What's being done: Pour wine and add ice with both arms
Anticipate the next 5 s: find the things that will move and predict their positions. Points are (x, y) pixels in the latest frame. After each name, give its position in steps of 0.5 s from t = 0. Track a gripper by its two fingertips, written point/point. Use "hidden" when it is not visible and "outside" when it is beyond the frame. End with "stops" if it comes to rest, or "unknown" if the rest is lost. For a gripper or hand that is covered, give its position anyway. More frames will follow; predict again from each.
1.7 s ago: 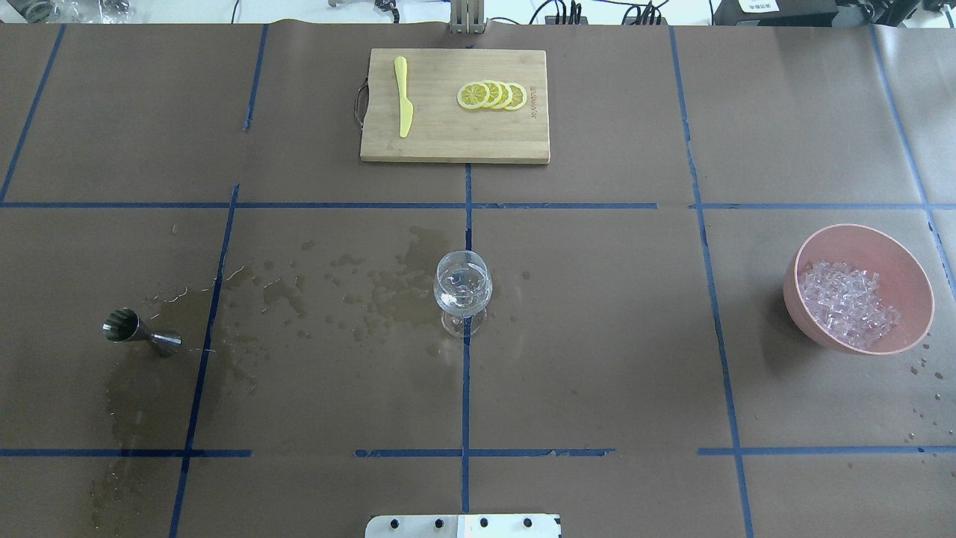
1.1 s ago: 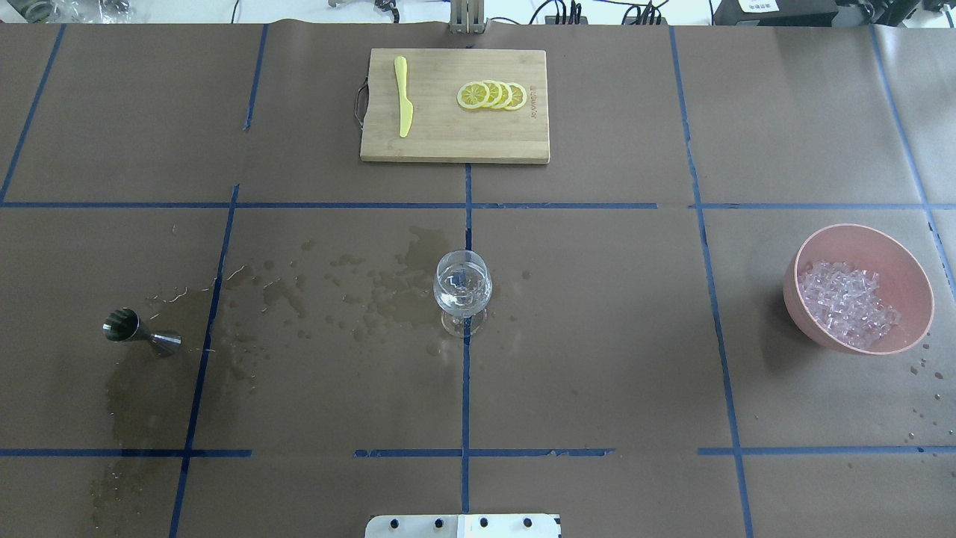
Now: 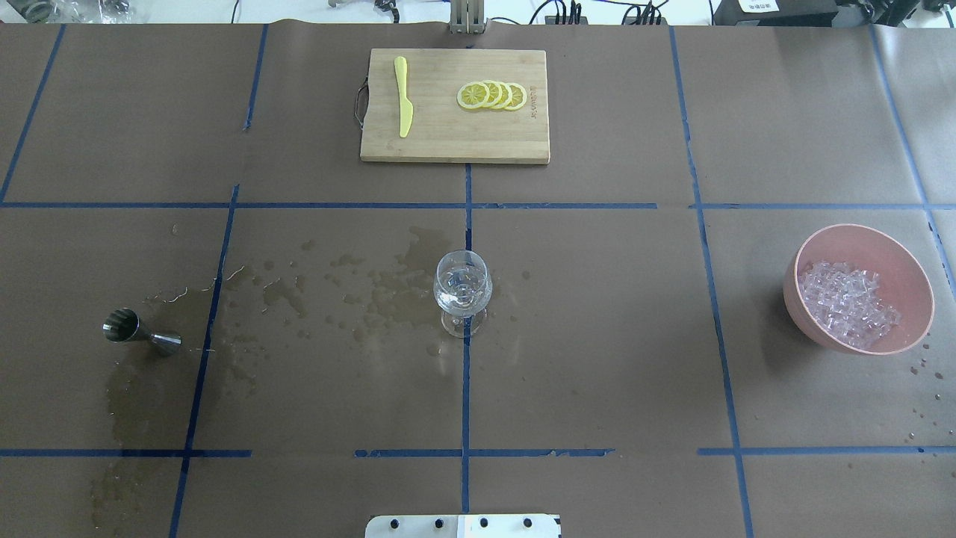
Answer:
robot's left gripper: outside (79, 252)/(118, 273) (23, 275)/(57, 308) (40, 294)/(79, 328) (80, 322)/(125, 352) (112, 325)/(159, 350) (117, 321)/(167, 341) (113, 320)/(165, 338) (119, 323)/(168, 343) (127, 330)/(174, 350) (133, 332)/(174, 350)

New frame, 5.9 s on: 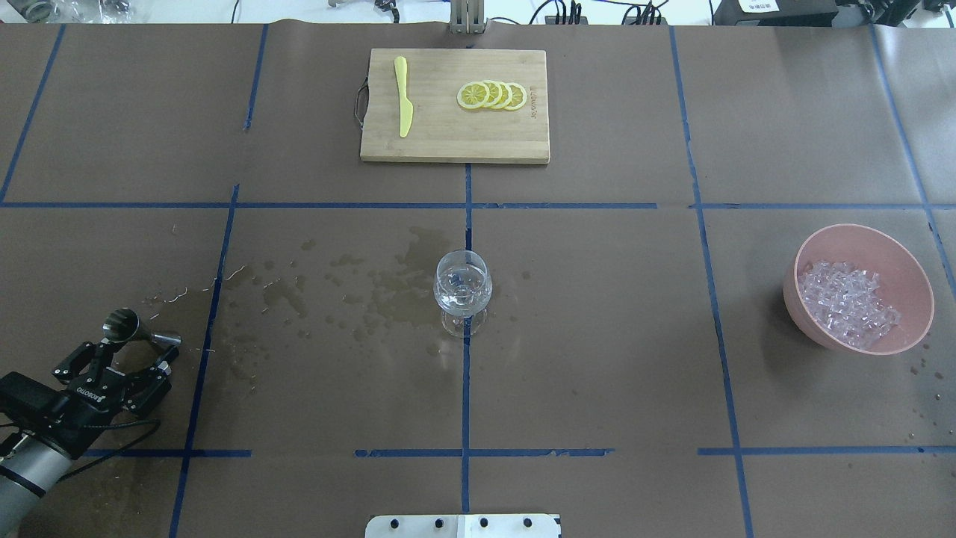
steel jigger: (139, 330) (139, 330) (139, 330) (139, 330) (141, 329) (142, 317) (152, 304) (236, 279) (321, 253) (372, 248) (411, 246)
robot's left gripper: (133, 332)/(175, 350) (129, 328)/(172, 346) (128, 327)/(173, 346) (140, 324)/(169, 337) (143, 321)/(171, 332) (156, 320)/(167, 324) (161, 294)/(173, 299) (228, 264)/(241, 271) (328, 244)/(342, 252) (370, 238)/(383, 248) (397, 237)/(408, 248)

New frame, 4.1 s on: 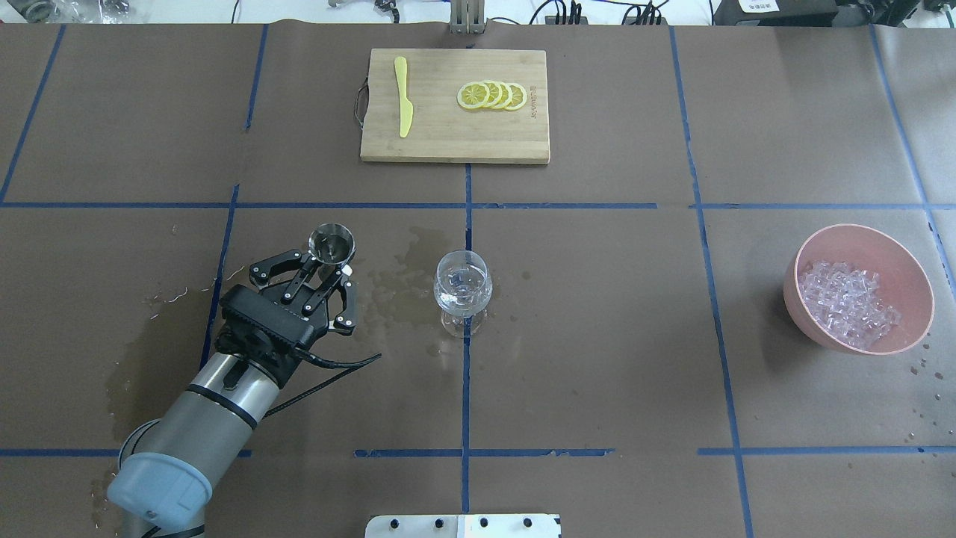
steel jigger: (333, 250) (379, 248) (410, 246) (409, 244) (408, 242) (407, 239) (409, 233) (407, 223) (304, 227) (145, 255) (130, 273)
robot's left gripper: (338, 242)/(351, 251) (375, 238)/(388, 248) (398, 237)/(408, 248) (410, 231)/(417, 243) (411, 222)/(413, 235) (409, 217)/(408, 230) (409, 213)/(407, 226) (405, 194)/(405, 207) (289, 205)/(298, 217) (104, 232)/(119, 242) (40, 256)/(56, 264)
robot's right gripper: outside outside outside outside outside outside outside outside outside stops

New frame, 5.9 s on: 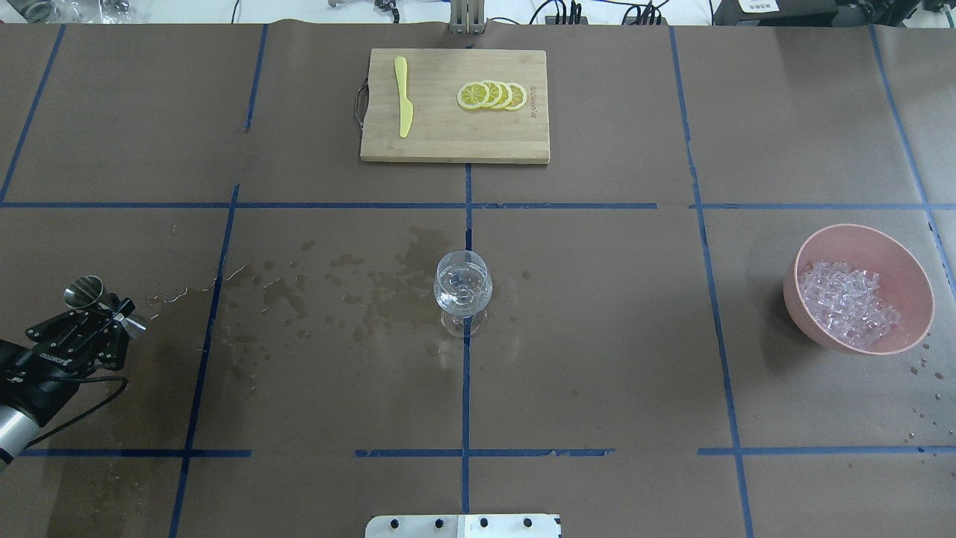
steel jigger: (103, 305) (109, 305) (116, 305) (123, 306) (132, 310) (134, 312) (133, 315) stops
robot's left gripper: (116, 299)/(128, 302) (136, 296)/(148, 300) (136, 297)/(148, 301) (137, 300)/(149, 304) (146, 305)/(158, 309) (147, 306)/(161, 311) (143, 306)/(165, 314) (131, 314)/(176, 333) (111, 344)/(153, 378) (66, 356)/(97, 400) outside/(20, 335)
robot's right gripper: outside outside outside outside outside outside outside outside outside outside (931, 235)/outside

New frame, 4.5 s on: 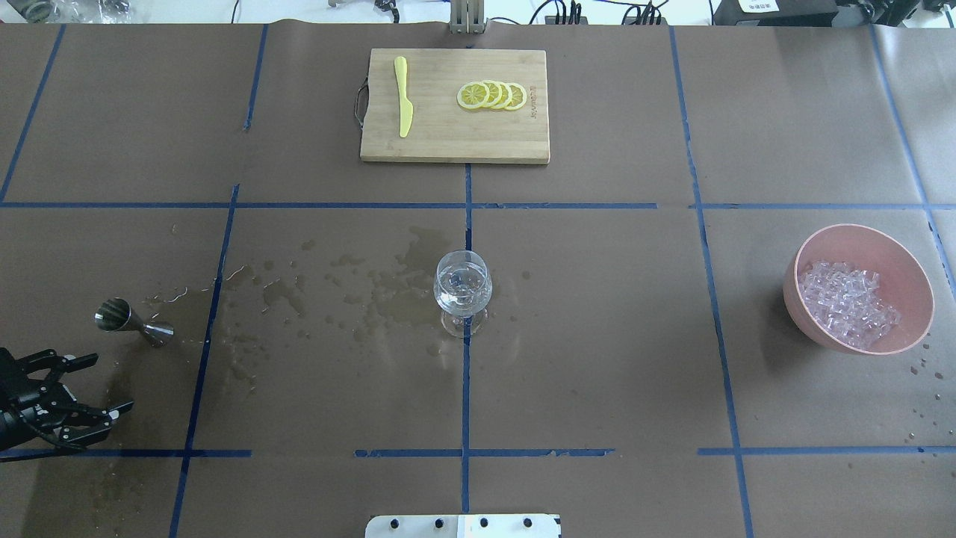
robot's left gripper: (66, 357)/(98, 401) outside/(21, 336) outside outside outside stops
robot's right gripper: outside (931, 235)/outside (878, 246)/(923, 243) (834, 266)/(884, 267) (827, 284)/(877, 286) (839, 297)/(879, 299) (834, 301)/(870, 302) (838, 293)/(852, 294) (820, 261)/(834, 261) (683, 243)/(697, 248) (479, 275)/(497, 281)

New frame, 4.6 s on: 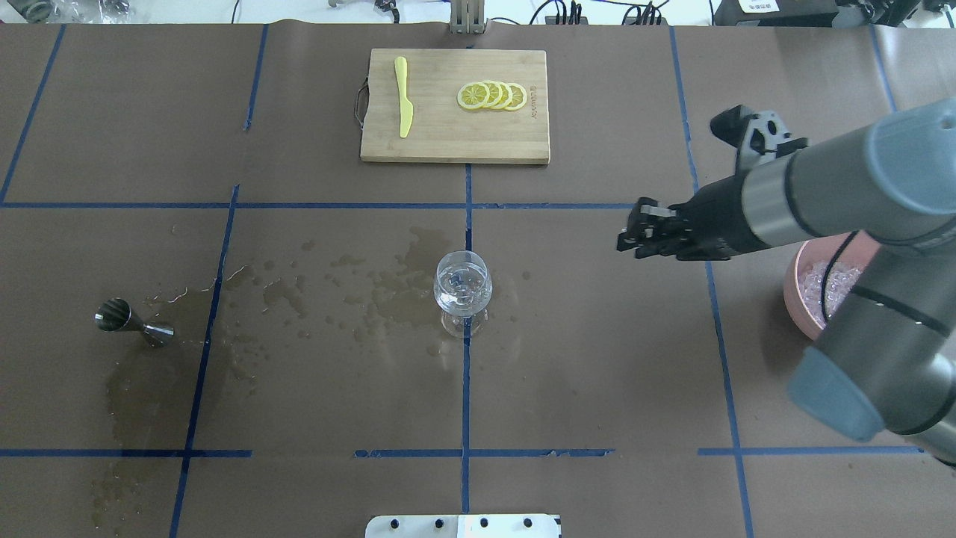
robot's right gripper: (624, 247)/(638, 253) (454, 282)/(472, 288) (434, 285)/(453, 291) (437, 285)/(455, 291) (428, 277)/(472, 293) (494, 259)/(536, 276) (630, 230)/(674, 244) (798, 184)/(862, 195) (949, 177)/outside outside outside

